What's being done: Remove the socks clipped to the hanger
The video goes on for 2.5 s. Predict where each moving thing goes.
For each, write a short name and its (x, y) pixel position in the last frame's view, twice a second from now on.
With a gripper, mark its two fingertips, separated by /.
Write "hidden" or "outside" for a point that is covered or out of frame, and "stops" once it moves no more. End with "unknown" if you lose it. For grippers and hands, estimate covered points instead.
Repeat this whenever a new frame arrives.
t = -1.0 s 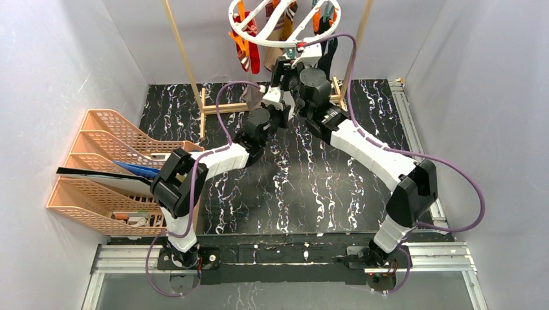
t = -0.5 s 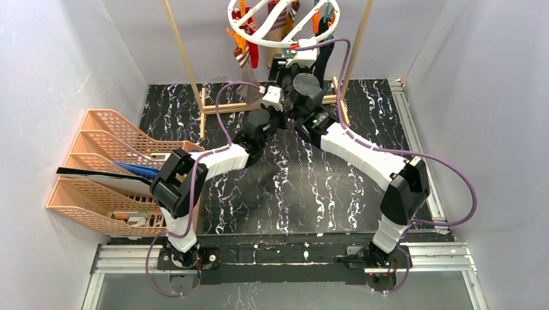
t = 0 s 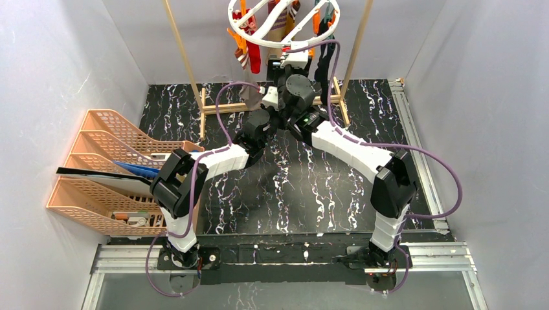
robot's right gripper: (275, 56)/(296, 57) (279, 49)/(298, 50) (291, 48)/(298, 49) (291, 48)/(297, 48) (276, 61)/(304, 57) (286, 72)/(311, 65)

